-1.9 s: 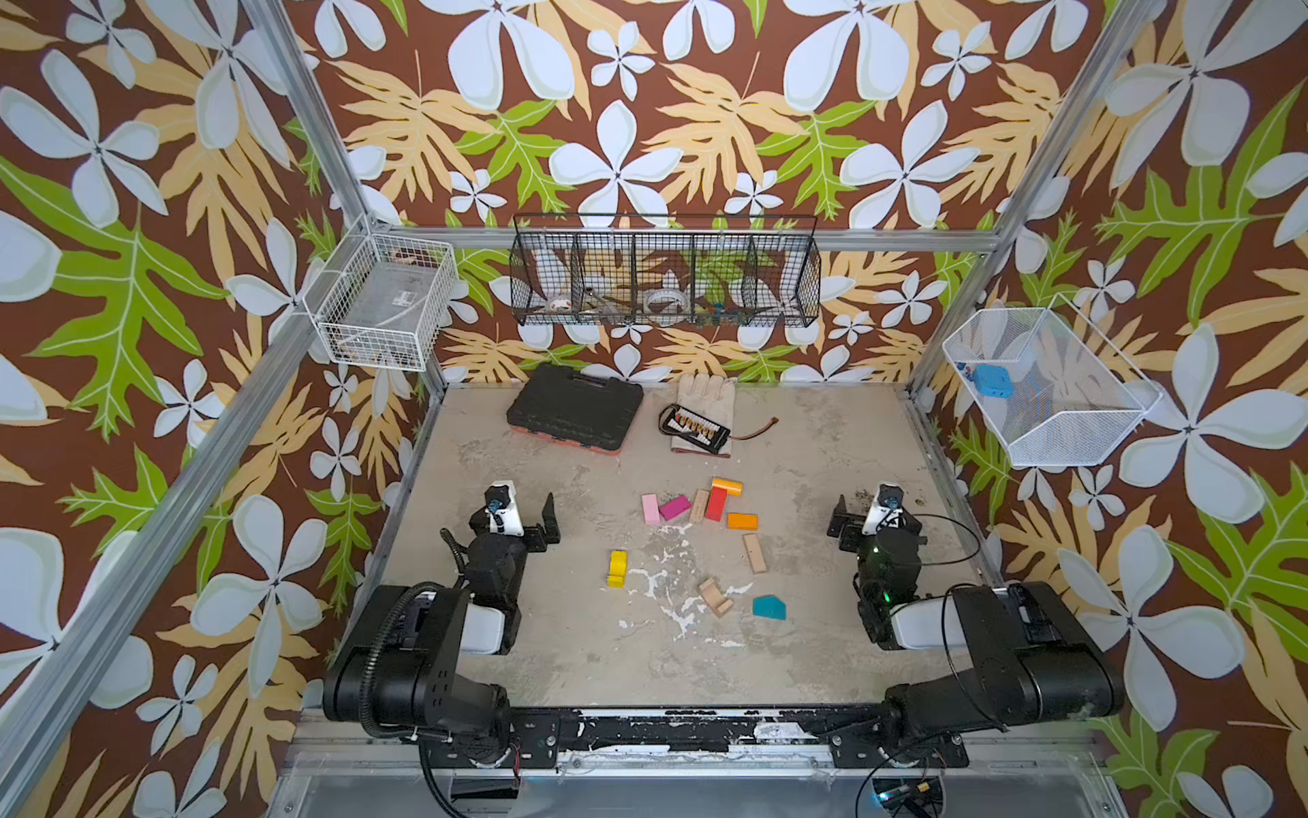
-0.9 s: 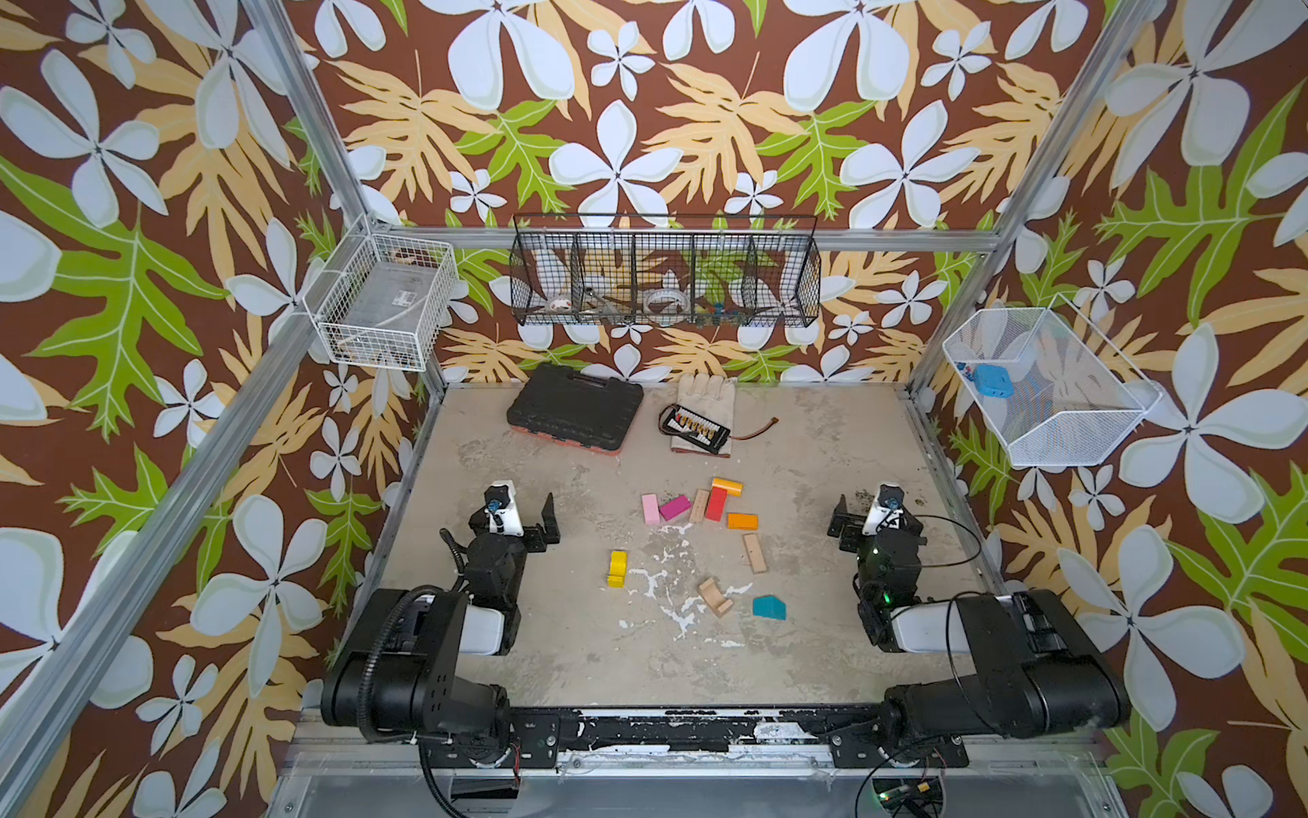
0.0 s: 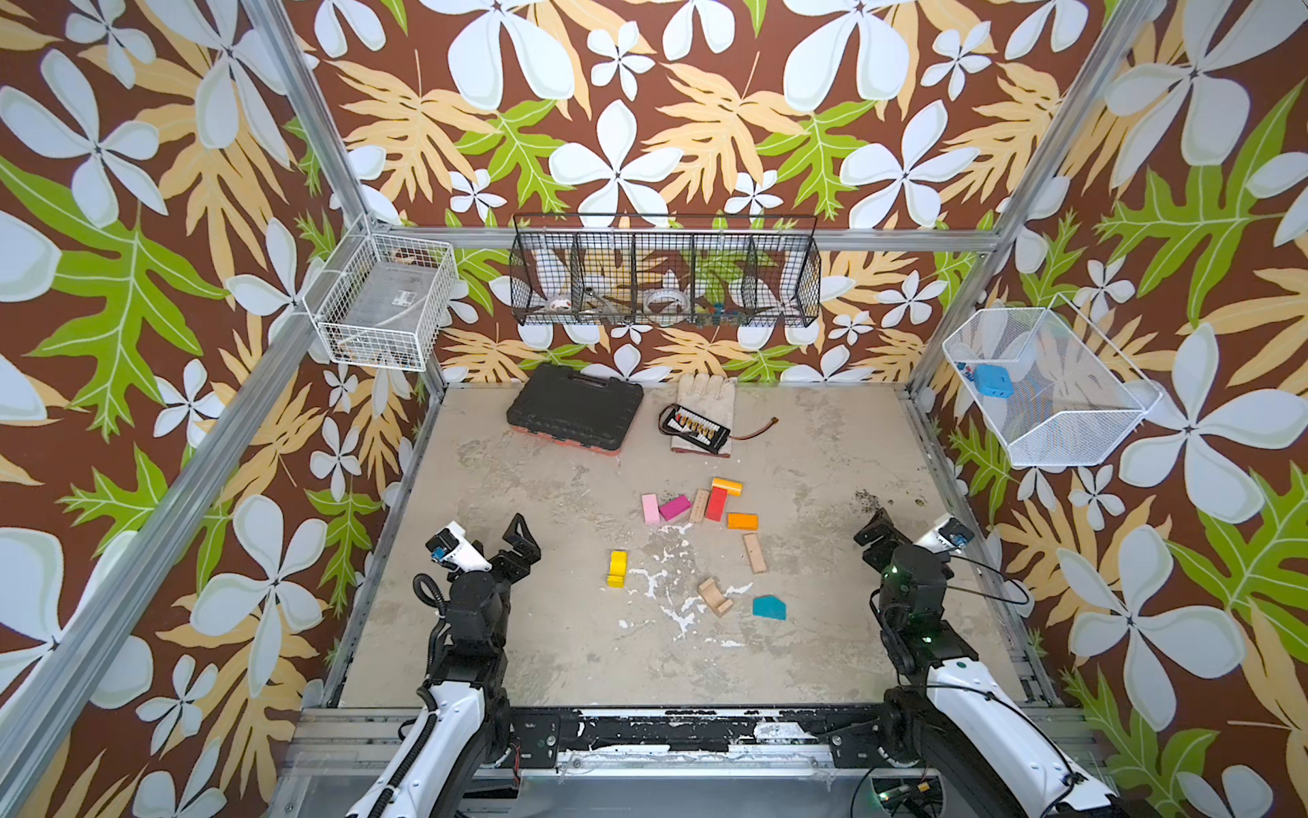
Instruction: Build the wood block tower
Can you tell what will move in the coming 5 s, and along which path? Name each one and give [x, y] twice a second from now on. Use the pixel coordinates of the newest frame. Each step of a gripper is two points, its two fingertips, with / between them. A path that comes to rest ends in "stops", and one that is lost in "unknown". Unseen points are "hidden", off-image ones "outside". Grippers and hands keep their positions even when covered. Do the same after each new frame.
natural wood arch block: [713, 595] [713, 595] [713, 595] hidden hidden hidden hidden hidden hidden hidden [703, 556]
robot's left gripper: [477, 542]/[518, 517] [496, 529]/[535, 503] [501, 528]/[540, 503] [501, 528]/[540, 503] [501, 528]/[540, 503] [501, 528]/[540, 503] [508, 528]/[547, 505] [562, 557]/[579, 534] [531, 523]/[568, 520] [545, 550]/[582, 544] [546, 548]/[582, 544]
robot's right gripper: [880, 511]/[923, 545] [805, 500]/[841, 516] [722, 583]/[757, 585] [704, 598]/[730, 600] [719, 602]/[742, 605] [721, 602]/[738, 603] [723, 595]/[727, 596] [715, 556]/[718, 557] [716, 551]/[719, 552] [707, 550]/[724, 551] [710, 513]/[733, 517]

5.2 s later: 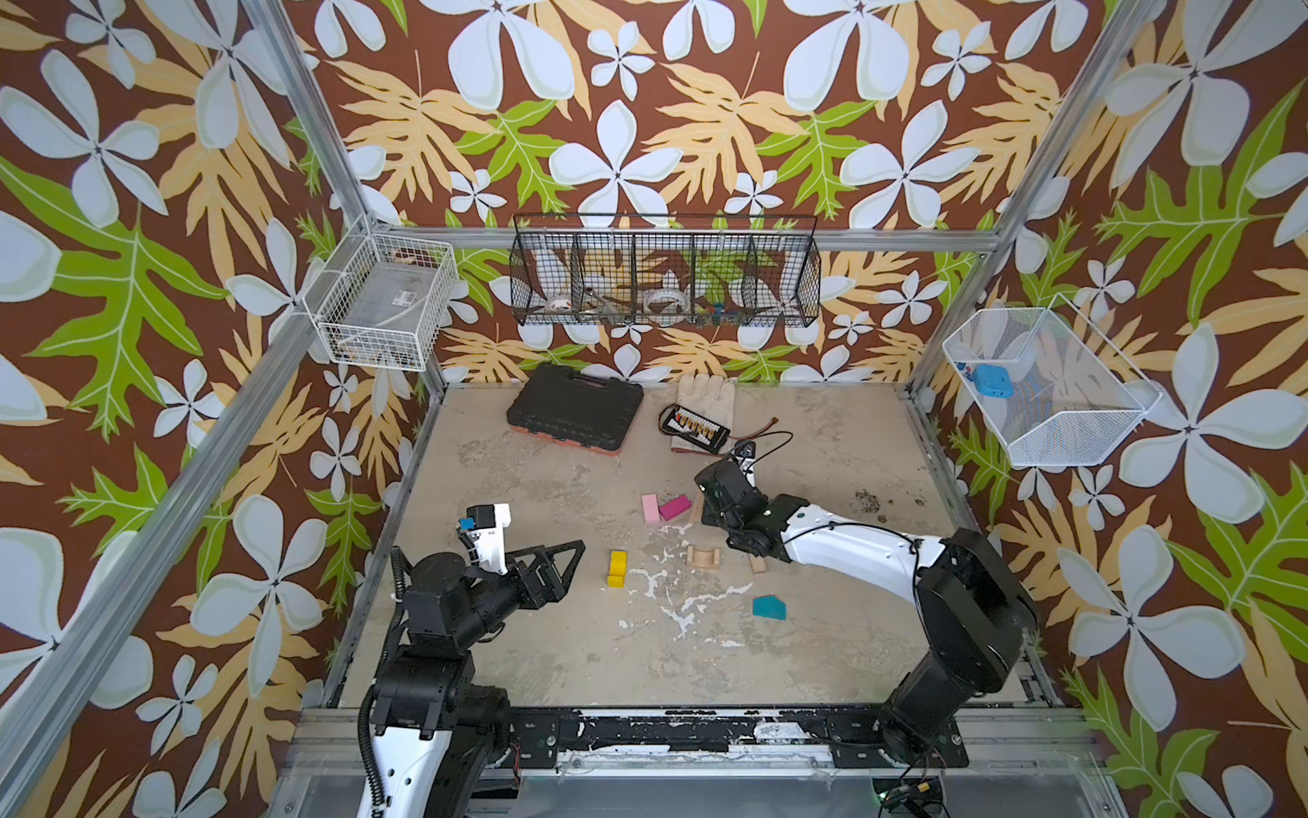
red rectangular block: hidden [715, 503] hidden hidden hidden hidden hidden [697, 595] [697, 595] hidden hidden
robot's right gripper: [711, 494]/[736, 498] [702, 491]/[730, 493] [706, 499]/[725, 500] [718, 499]/[727, 498] [681, 553]/[691, 549] [679, 603]/[688, 596] [692, 618]/[717, 602] [713, 611]/[735, 602] [689, 615]/[736, 601] [679, 604]/[717, 598] [690, 591]/[718, 589]

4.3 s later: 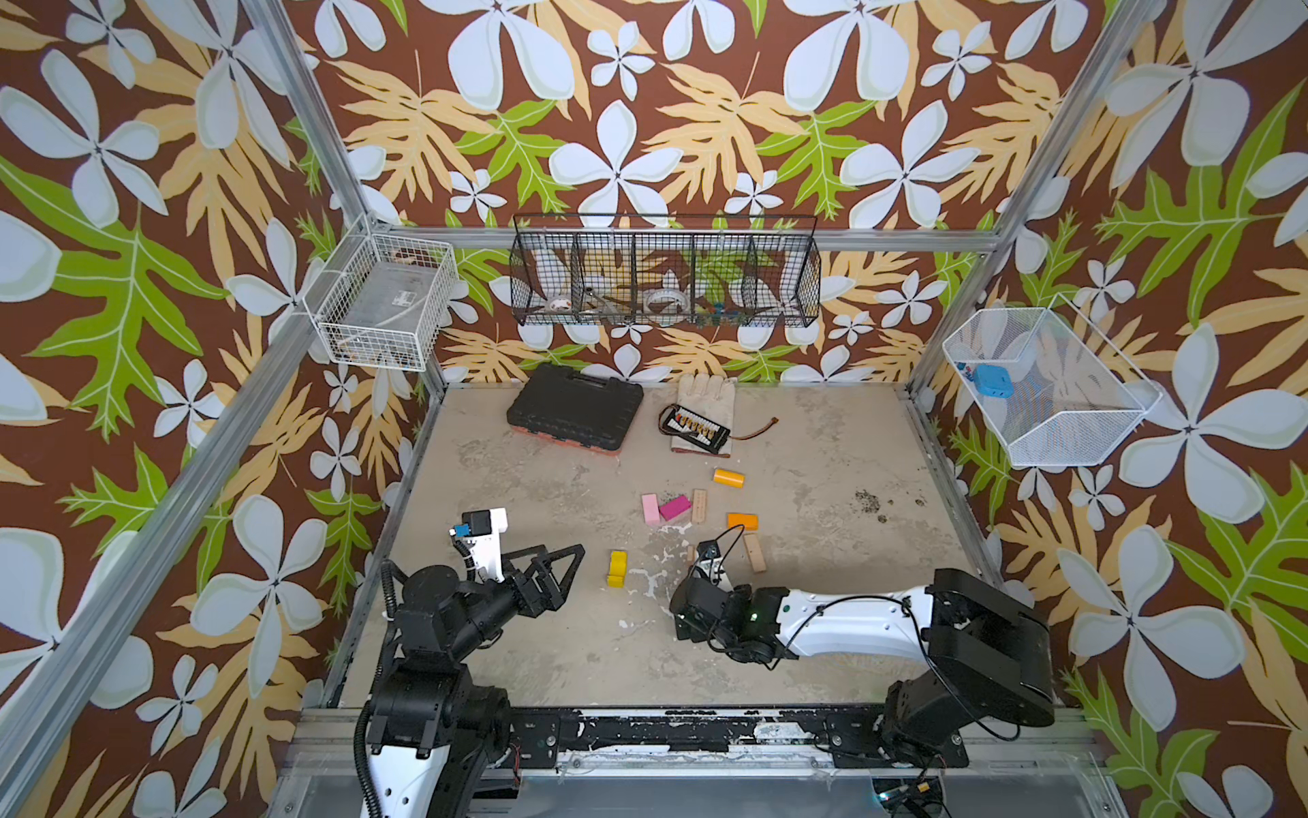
robot's right gripper: [679, 607]/[726, 599] [688, 594]/[716, 592] [688, 583]/[716, 581] [685, 575]/[715, 574] [688, 577]/[723, 576] [685, 578]/[723, 576] [682, 576]/[718, 574] [685, 550]/[725, 549] [721, 477]/[767, 477] [709, 460]/[751, 459] [720, 496]/[761, 496]

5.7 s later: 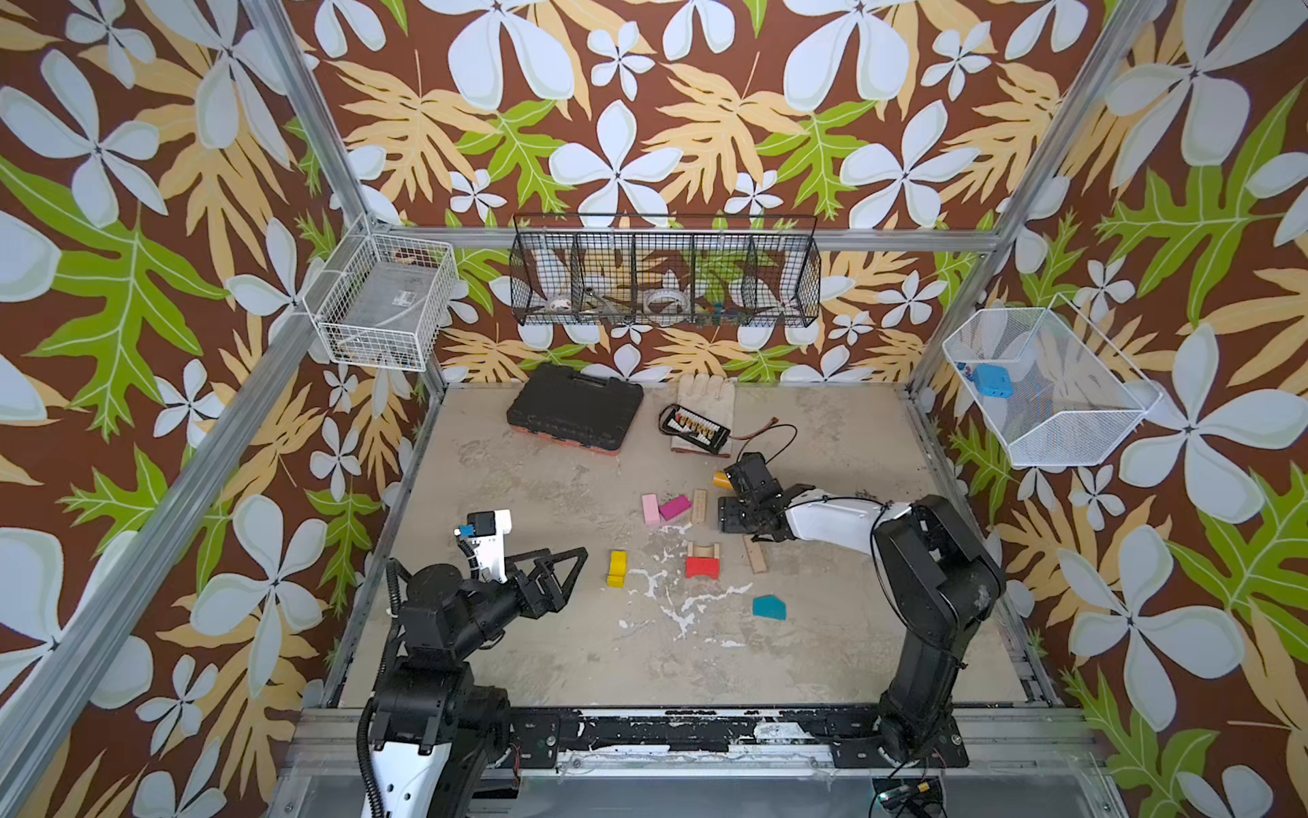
robot's right gripper: [723, 516]/[757, 516] [724, 520]/[751, 520] [737, 519]/[760, 520] [705, 533]/[731, 535] [686, 548]/[711, 549] [690, 545]/[715, 546] [690, 544]/[715, 545] [690, 545]/[715, 546] [686, 545]/[717, 546] [692, 521]/[741, 524] [727, 461]/[776, 471]

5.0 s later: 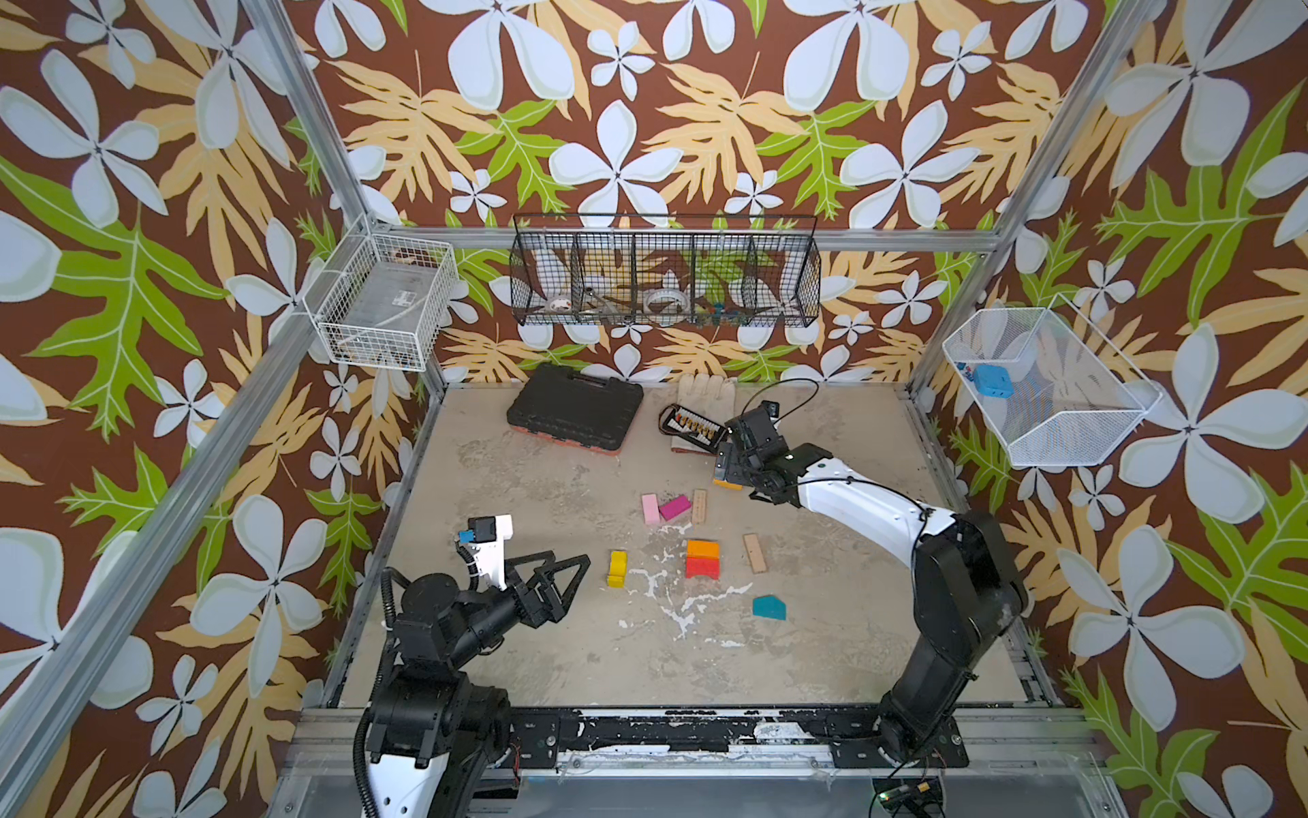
robot's right gripper: [724, 460]/[773, 469] [702, 459]/[747, 466] [708, 472]/[745, 478] [715, 476]/[736, 480] [725, 488]/[740, 498] [732, 494]/[742, 506] [731, 491]/[745, 505] [742, 482]/[764, 496] [722, 448]/[758, 439] [703, 456]/[715, 422] [713, 499]/[719, 469]

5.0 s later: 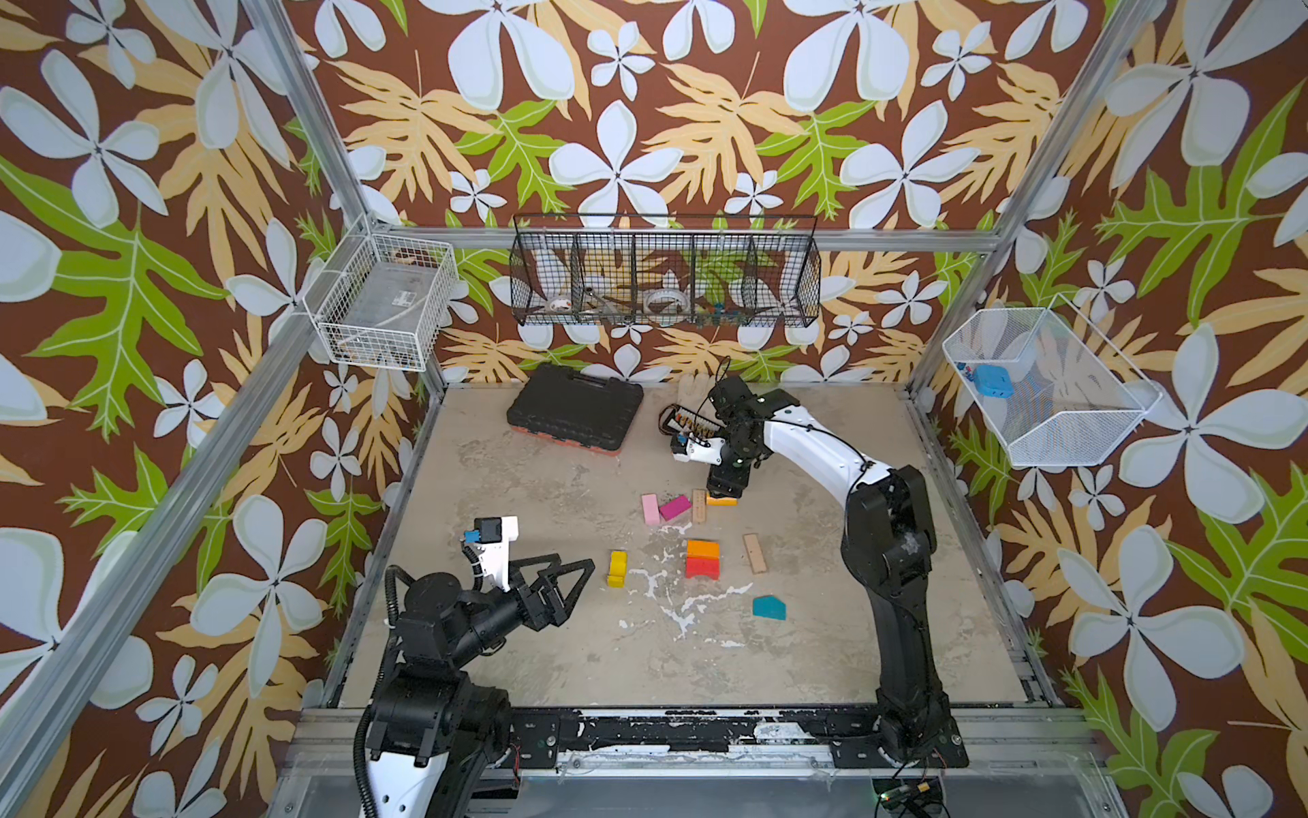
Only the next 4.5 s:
yellow-orange cylinder block: [721, 499] hidden hidden hidden hidden [724, 440] [786, 463] [785, 487] [746, 540] [715, 546]
robot's right gripper: [712, 497]/[719, 466] [715, 511]/[719, 485] [719, 513]/[722, 492] [717, 513]/[719, 496] [709, 492]/[709, 489] [724, 452]/[729, 444] [772, 477]/[781, 471] [770, 508]/[777, 505] [735, 549]/[742, 544] [706, 553]/[714, 547]

